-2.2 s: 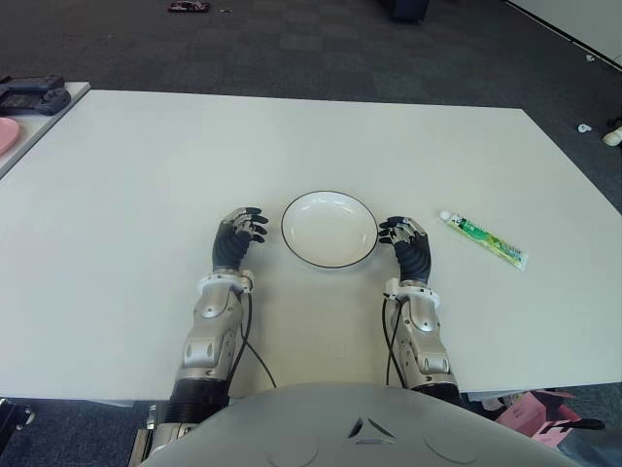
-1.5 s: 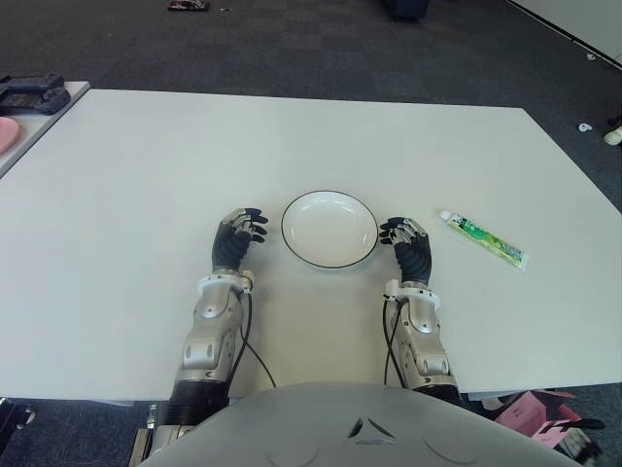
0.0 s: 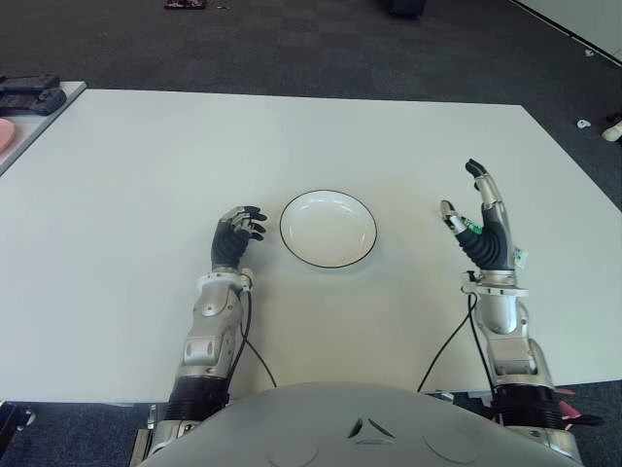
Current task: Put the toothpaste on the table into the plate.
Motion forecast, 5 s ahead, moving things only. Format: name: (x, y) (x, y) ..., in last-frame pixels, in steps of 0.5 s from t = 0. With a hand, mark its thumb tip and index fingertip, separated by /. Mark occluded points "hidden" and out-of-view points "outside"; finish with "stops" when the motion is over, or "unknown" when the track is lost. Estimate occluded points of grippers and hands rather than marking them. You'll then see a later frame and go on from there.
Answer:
green toothpaste tube: (485, 240) (485, 240) (485, 240) (485, 240) (485, 240) (485, 240) (485, 240) (485, 240) (485, 240) (482, 237) (475, 230)
left robot hand: (249, 215)/(260, 209) (249, 215)/(260, 209) (249, 215)/(259, 209) (249, 217)/(259, 210) (249, 218)/(259, 211) (249, 219)/(259, 212) (248, 220)/(259, 213) (248, 220)/(259, 213) (247, 221)/(258, 214) (244, 222)/(255, 215) (240, 224)/(251, 217)
right robot hand: (444, 201)/(469, 161) (460, 192)/(478, 156) (481, 192)/(496, 159) (490, 201)/(500, 170) (500, 210)/(504, 182) (503, 215)/(504, 189) (498, 214)/(499, 190) (492, 214)/(493, 191) (488, 217)/(489, 195) (482, 222)/(484, 203) (469, 228)/(472, 211)

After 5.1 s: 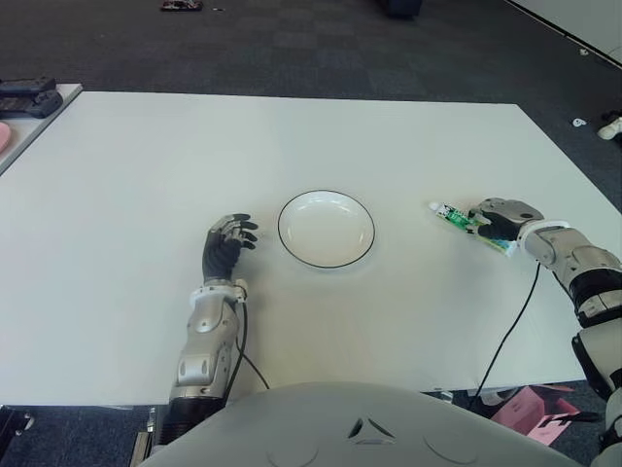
green toothpaste tube: (474, 229) (471, 226) (470, 225) (470, 222) (472, 219) (473, 216) (473, 212) (474, 212) (474, 215) (462, 206) (447, 189)
right robot hand: (467, 229)/(470, 212) (464, 227)/(468, 210) (462, 225)/(467, 208) (459, 226)/(465, 208) (457, 224)/(462, 206) (460, 220)/(463, 203) (463, 216)/(465, 201) (465, 217)/(467, 200) (464, 221)/(467, 203) (451, 212)/(453, 195) (435, 195)/(436, 177)

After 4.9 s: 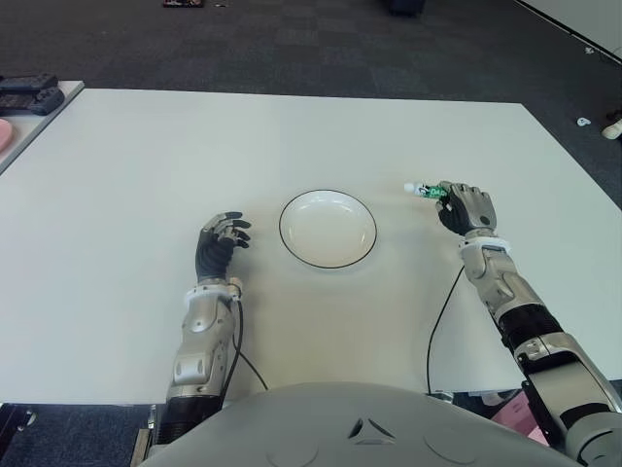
green toothpaste tube: (450, 196) (429, 167) (394, 154) (358, 163) (341, 178) (331, 191) (329, 198) (328, 207) (331, 209) (335, 208) (337, 208)
right robot hand: (438, 201)/(439, 184) (418, 175)/(418, 155) (384, 166)/(381, 144) (351, 176)/(343, 155) (336, 191)/(327, 170) (327, 202)/(317, 184) (327, 211)/(316, 190) (318, 227)/(310, 183) (314, 228)/(310, 178) (316, 223)/(313, 177) (320, 219)/(316, 174)

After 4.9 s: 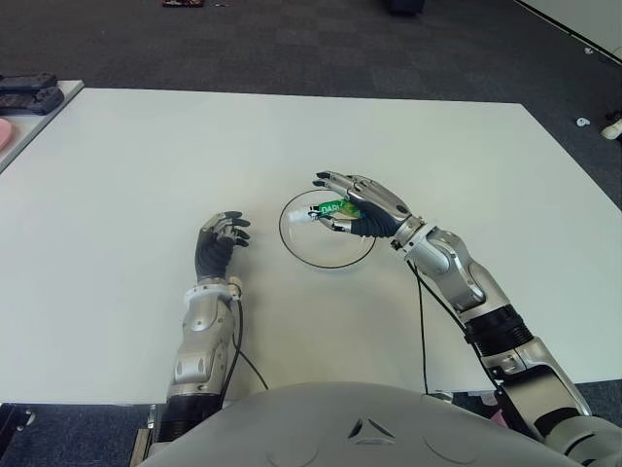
green toothpaste tube: (337, 207) (337, 215) (336, 222) stops
right robot hand: (320, 219)/(316, 174) (320, 219)/(317, 175) (320, 220)/(318, 176) (321, 216)/(320, 171) (323, 207)/(325, 159) (324, 198)/(329, 148) (349, 196)/(355, 153) (388, 201)/(382, 179) (402, 200)/(390, 184) (412, 205)/(399, 191) (420, 210)/(406, 198)

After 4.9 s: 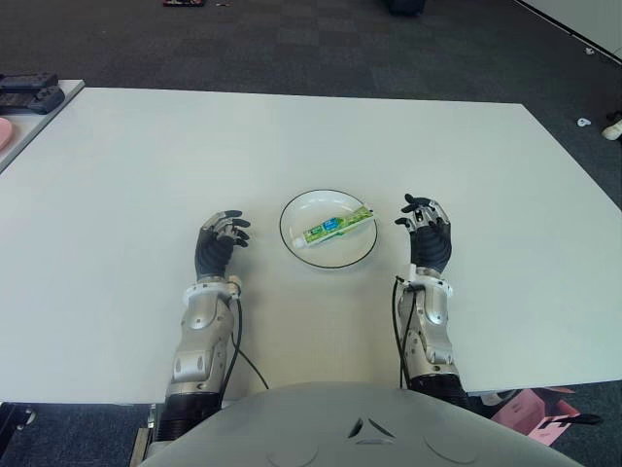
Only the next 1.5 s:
right robot hand: (420, 208)/(405, 196) (422, 216)/(408, 206) (414, 223)/(399, 214) (412, 223)/(397, 215)

